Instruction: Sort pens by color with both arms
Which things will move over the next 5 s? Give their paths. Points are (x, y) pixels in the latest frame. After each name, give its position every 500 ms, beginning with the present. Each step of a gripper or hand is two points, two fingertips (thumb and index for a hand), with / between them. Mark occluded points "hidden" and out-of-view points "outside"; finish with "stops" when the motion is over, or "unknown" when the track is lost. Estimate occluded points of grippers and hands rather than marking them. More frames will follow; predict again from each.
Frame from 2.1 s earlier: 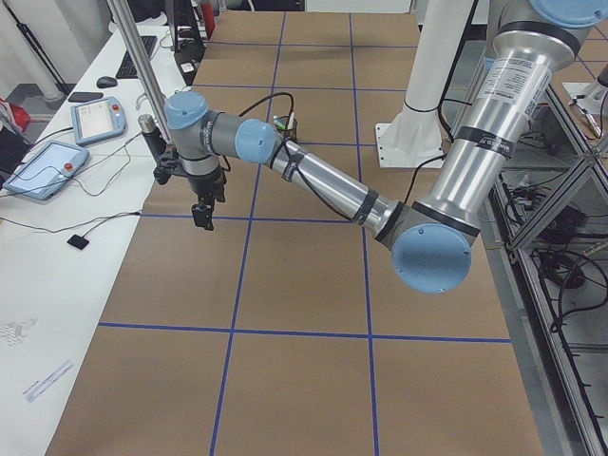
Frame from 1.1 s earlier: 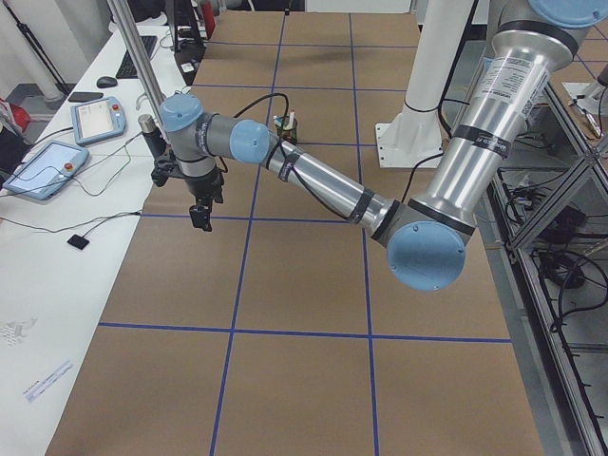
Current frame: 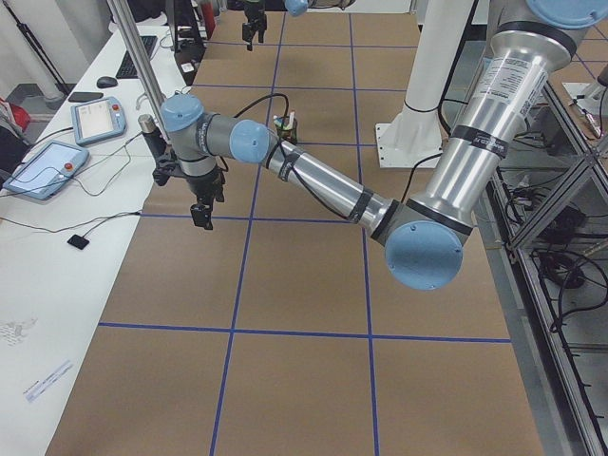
robot's left gripper: (210, 228)/(221, 203) (217, 211)/(225, 188) (229, 195)/(235, 172) (244, 183)/(247, 161) (250, 178)/(252, 157) (251, 178)/(253, 156) (251, 178)/(253, 156) (252, 177)/(254, 156) (254, 175)/(256, 154) (255, 172)/(257, 151) (260, 163)/(259, 142)
robot's right gripper: (250, 55)/(261, 47) (258, 74)/(269, 61) (254, 93)/(261, 79) (261, 113)/(267, 99) (271, 120)/(276, 108) (274, 119)/(278, 108) (277, 117)/(281, 106) (279, 118)/(283, 107) (281, 117)/(283, 111) stops

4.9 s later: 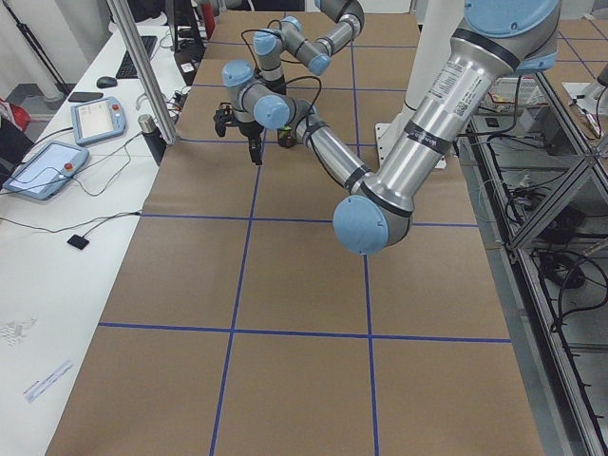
blue pen: hidden hidden hidden (287, 123) hidden hidden hidden hidden (280, 60) (281, 69) (282, 79)
robot's left gripper: (259, 165)/(259, 144) (263, 158)/(261, 138) (265, 152)/(263, 133) (265, 150)/(263, 131) (265, 147)/(262, 128) (270, 141)/(265, 123) (280, 129)/(273, 113) (281, 117)/(272, 103) (291, 119)/(278, 107) (299, 119)/(287, 107) (305, 120)/(295, 110)
robot's right gripper: (282, 118)/(284, 114) (282, 118)/(282, 115) (281, 117)/(281, 115) (281, 117)/(281, 114) (283, 111)/(284, 108) (283, 97)/(284, 94) (273, 77)/(275, 75) (266, 47)/(267, 45) (271, 49)/(273, 47) (271, 61)/(272, 58) (274, 74)/(275, 72)

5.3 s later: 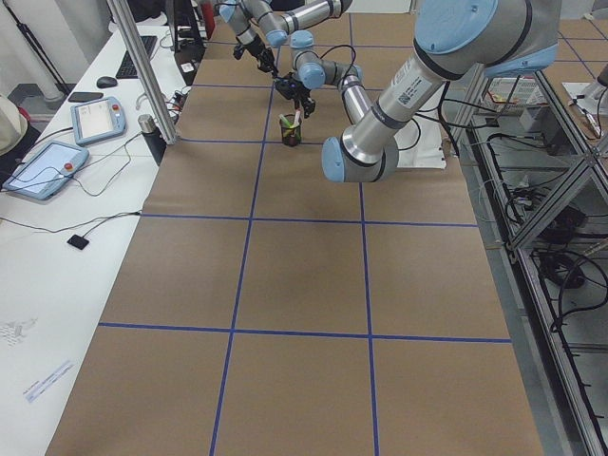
blue pen: (282, 85) (280, 92) (279, 97) stops
white marker with red cap: (294, 125) (294, 125) (294, 124) (295, 121) (295, 117) (297, 109) (293, 101) (282, 94) (271, 87) (273, 96) (280, 110)
robot's left gripper: (306, 118)/(298, 110) (305, 120)/(298, 113) (304, 120)/(298, 114) (302, 118)/(300, 115) (302, 113)/(300, 111) (306, 102)/(304, 99) (301, 86)/(299, 83) (279, 73)/(278, 70) (275, 78)/(274, 74) (282, 85)/(281, 82) (288, 86)/(284, 71)
robot's right gripper: (277, 78)/(278, 76) (283, 83)/(284, 81) (283, 85)/(284, 80) (273, 63)/(276, 54) (268, 31)/(274, 23) (263, 17)/(271, 8) (261, 8)/outside (262, 7)/outside (265, 7)/outside (263, 9)/outside (261, 10)/outside

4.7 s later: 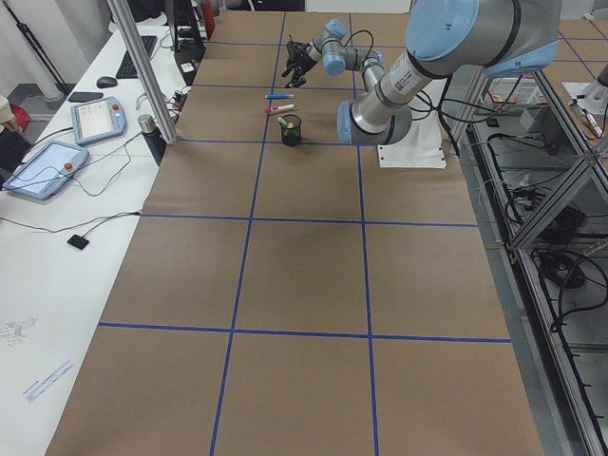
robot's left gripper: (285, 87)/(283, 80) (288, 81)/(285, 65) (284, 95)/(282, 77) (273, 119)/(271, 101) (265, 142)/(265, 124) (250, 169)/(253, 150) (240, 202)/(245, 181) (243, 225)/(248, 203) (246, 232)/(252, 209) stops
robot's right gripper: (261, 10)/outside (261, 10)/(267, 0) (262, 11)/(269, 4) (262, 15)/(269, 8) (256, 45)/(265, 37) (264, 80)/(273, 67) (275, 100)/(281, 85) (271, 113)/(275, 101) (276, 121)/(278, 111) (280, 124)/(282, 114) (281, 123)/(283, 116)

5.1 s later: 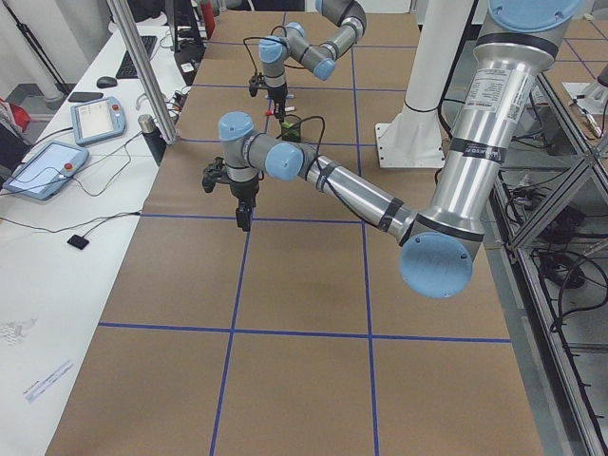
green pen: (289, 129) (289, 129) (289, 129) (289, 129) (289, 128) (289, 126) (287, 114) (284, 98) (281, 86) (280, 88) (278, 91)
robot's left gripper: (247, 231)/(252, 209) (247, 230)/(253, 208) (248, 228)/(253, 206) (249, 228)/(254, 206) (250, 229)/(255, 207) (250, 229)/(256, 206) (251, 227)/(256, 204) (247, 211)/(252, 188) (252, 167)/(251, 146) (275, 148)/(271, 127) (295, 138)/(288, 118)
robot's right gripper: (281, 123)/(283, 116) (281, 123)/(282, 117) (281, 122)/(281, 117) (280, 121)/(281, 117) (280, 121)/(281, 117) (280, 119)/(280, 116) (280, 105)/(280, 102) (270, 85)/(271, 83) (272, 74)/(272, 71) (268, 75)/(268, 72) (263, 83)/(264, 81)

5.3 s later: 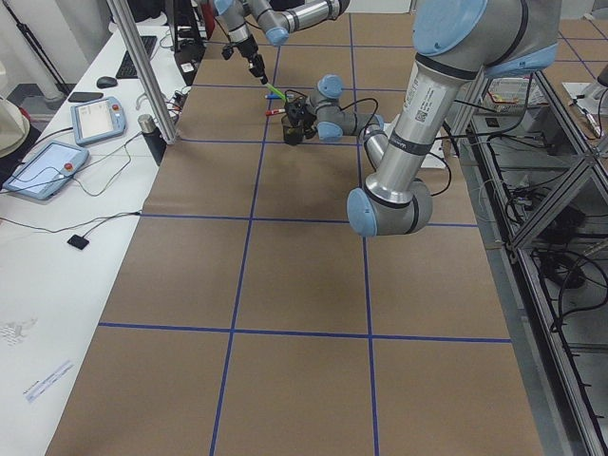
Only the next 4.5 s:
green pen: (277, 92) (279, 99) (281, 106) (280, 112) (279, 119) stops
person's hand: outside outside outside outside outside outside outside (20, 104)/(16, 115) (38, 103)/(36, 113) (49, 103)/(47, 111)
robot's left gripper: (302, 136)/(294, 116) (305, 131)/(297, 112) (303, 131)/(296, 116) (301, 130)/(296, 119) (300, 130)/(295, 119) (297, 130)/(293, 120) (296, 129)/(294, 122) (296, 126)/(294, 123) (296, 120)/(295, 117) (298, 113)/(297, 109)
robot's right gripper: (266, 86)/(267, 84) (267, 95)/(268, 94) (270, 103)/(271, 101) (272, 105)/(272, 103) (267, 97)/(267, 93) (255, 69)/(258, 62) (247, 45)/(252, 37) (254, 25)/(260, 17) (254, 18)/(260, 10) (254, 18)/(261, 9)

